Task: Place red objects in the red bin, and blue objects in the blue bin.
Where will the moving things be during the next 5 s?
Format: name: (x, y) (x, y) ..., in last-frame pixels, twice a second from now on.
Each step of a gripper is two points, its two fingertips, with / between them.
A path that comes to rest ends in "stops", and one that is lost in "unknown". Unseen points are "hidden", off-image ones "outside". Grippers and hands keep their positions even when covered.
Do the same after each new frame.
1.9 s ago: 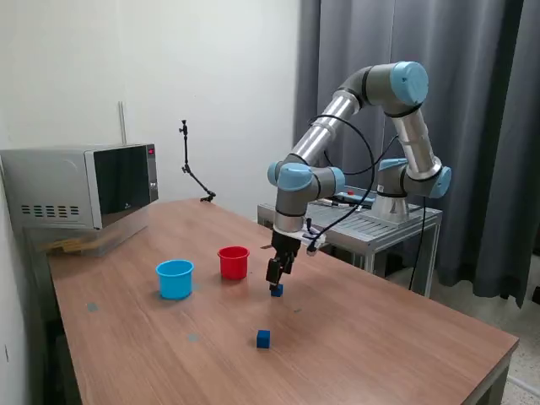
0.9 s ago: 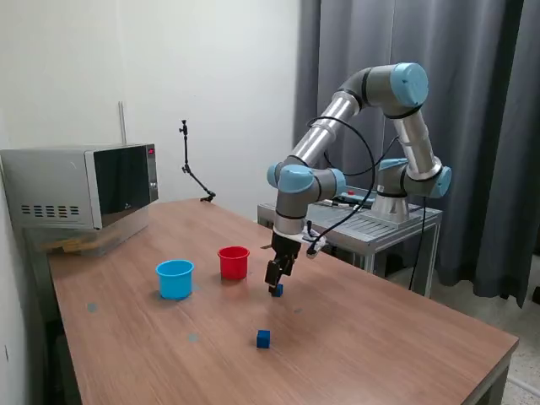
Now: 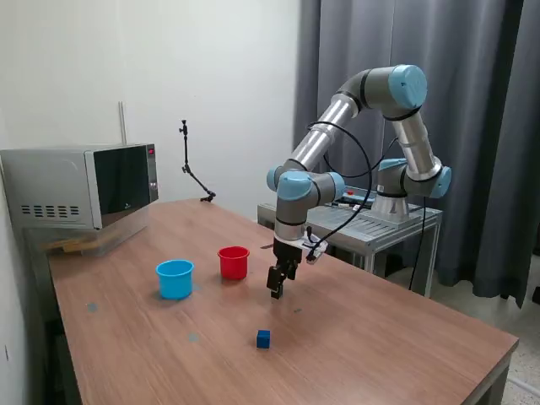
blue cube: (277, 289) (277, 289) (277, 289) (277, 289) (277, 290) (272, 288) (257, 277) (236, 259) (219, 241) (205, 234) (197, 241)
gripper: (291, 280)/(276, 297) (290, 280)/(276, 297) (290, 280)/(276, 297) (286, 289)/(281, 295) (283, 293)/(283, 293) (281, 292)/(281, 292) (263, 281)/(263, 281) (242, 263)/(242, 263) (220, 238)/(220, 238) (212, 238)/(212, 238) (203, 245)/(203, 245)

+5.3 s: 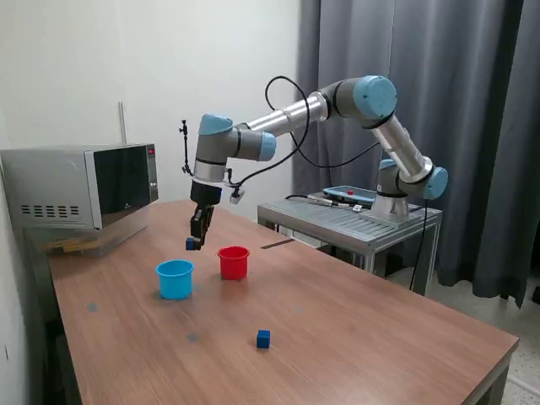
blue cube: (192, 244) (188, 253) (184, 256) (182, 254) (181, 254) (181, 253) hidden hidden hidden hidden hidden
gripper: (198, 247)/(198, 247) (194, 257)/(194, 257) (190, 259)/(190, 259) (188, 257)/(188, 257) (186, 257)/(186, 257) (186, 256)/(186, 256) (190, 246)/(184, 259) (191, 247)/(186, 260) (219, 241)/(231, 255) (278, 238)/(290, 253) (324, 244)/(328, 259)

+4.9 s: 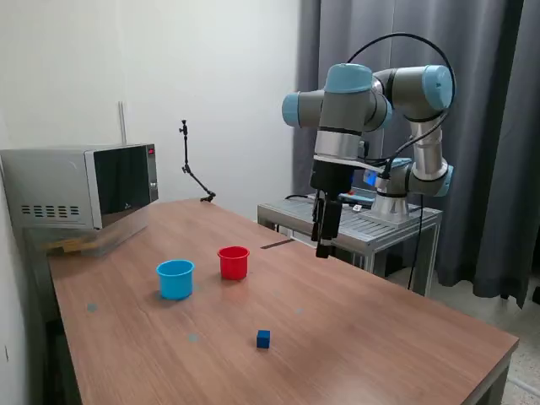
gripper: (316, 241)/(322, 256) (332, 265)/(332, 285) (329, 288)/(330, 312) (311, 297)/(317, 322) (303, 303)/(309, 327) (294, 312)/(297, 338) (284, 315)/(284, 340) (276, 319)/(272, 344) (274, 323)/(270, 349) (271, 323)/(266, 348) (264, 320)/(259, 345)

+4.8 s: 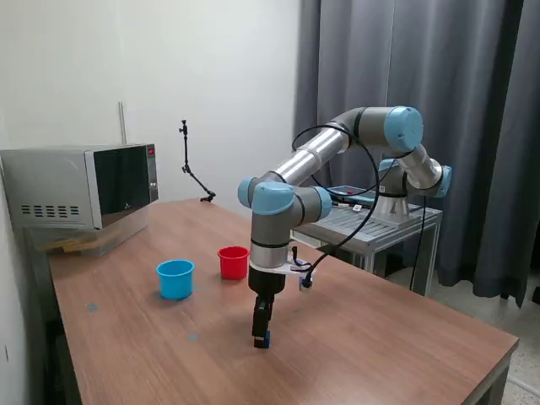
blue cube: (263, 339) (263, 339) (263, 339) (263, 339) (263, 339) (263, 340) (262, 337) (244, 305) (219, 266) (203, 253) (194, 246)
gripper: (266, 321)/(261, 346) (263, 320)/(258, 344) (268, 324)/(265, 349) (270, 325)/(269, 351) (271, 325)/(269, 351) (269, 343)/(269, 343) (269, 342)/(269, 342) (252, 313)/(252, 313) (223, 265)/(223, 265) (208, 257)/(208, 257) (197, 248)/(197, 248)

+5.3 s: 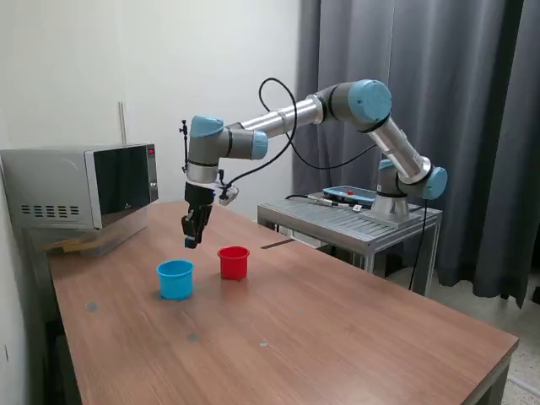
blue cube: (191, 242) (185, 237) (182, 240) (185, 246) (186, 249) (185, 250) (185, 252) (184, 255) (183, 258) stops
gripper: (194, 245)/(194, 245) (189, 240)/(189, 240) (186, 243)/(186, 243) (189, 250)/(189, 250) (190, 252)/(190, 252) (189, 253)/(189, 253) (188, 254)/(188, 254) (186, 253)/(186, 253) (186, 259)/(186, 259) stops

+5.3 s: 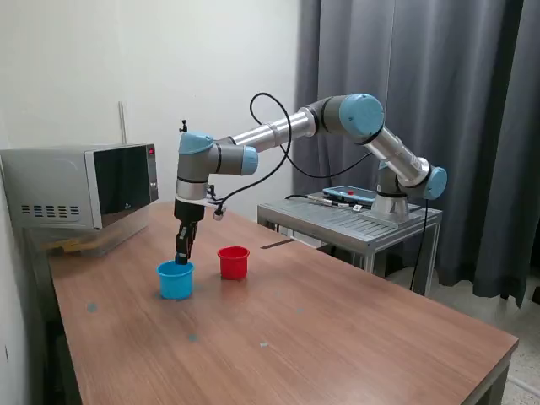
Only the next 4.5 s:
gripper: (185, 261)/(185, 261) (183, 260)/(183, 260) (182, 260)/(182, 260) (184, 253)/(180, 262) (186, 249)/(180, 264) (191, 218)/(186, 230) (219, 173)/(222, 181) (256, 152)/(267, 159) (281, 139)/(296, 145) (299, 136)/(316, 142)

